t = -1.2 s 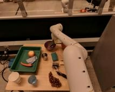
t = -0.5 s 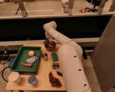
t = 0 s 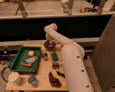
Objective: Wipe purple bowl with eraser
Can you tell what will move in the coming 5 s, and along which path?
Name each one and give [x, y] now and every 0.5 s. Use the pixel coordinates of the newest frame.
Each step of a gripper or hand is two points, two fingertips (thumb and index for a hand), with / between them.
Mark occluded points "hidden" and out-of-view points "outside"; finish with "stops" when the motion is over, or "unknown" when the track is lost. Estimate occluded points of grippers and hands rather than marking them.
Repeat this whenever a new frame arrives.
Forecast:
dark eraser: [47, 44] [51, 46] [53, 47] [50, 45] [49, 46] [50, 48] [50, 48] [48, 47] [47, 46] stops
purple bowl: [50, 45] [50, 46] [51, 46] [50, 47] [49, 47] [49, 47] [49, 47] [49, 47] [49, 47] stops
robot's right gripper: [49, 42]/[48, 41] [52, 44]/[52, 44] [54, 44]/[54, 43] [51, 43]/[51, 43] [51, 44]/[50, 43] [51, 45]/[50, 45] [52, 46]/[51, 45] [52, 44]/[52, 44] [47, 43]/[47, 43] [46, 44]/[46, 44] [46, 44]/[46, 44]

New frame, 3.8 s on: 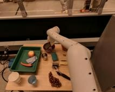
dark eraser: [47, 46] [47, 46] [47, 47] [47, 47] [47, 47] [50, 46] [54, 45] [50, 44] [48, 45] [47, 47] [51, 47]
small orange-red object: [83, 11] [83, 11] [83, 11] [83, 11] [83, 11] [83, 11] [83, 11] [83, 11] [82, 11] [80, 11] [80, 11]
human hand: outside outside outside outside outside outside [80, 11]/[77, 12] [81, 11]/[78, 12] [80, 11]/[78, 12] [81, 10]/[79, 11] [82, 3]/[80, 4]
robot's right gripper: [50, 44]/[49, 43] [46, 44]/[46, 43] [46, 44]/[46, 44] [46, 44]/[46, 44] [48, 44]/[47, 44] [52, 44]/[52, 44] [55, 43]/[55, 42] [50, 42]/[50, 41] [48, 42]/[48, 42] [47, 44]/[47, 44] [51, 45]/[51, 45]

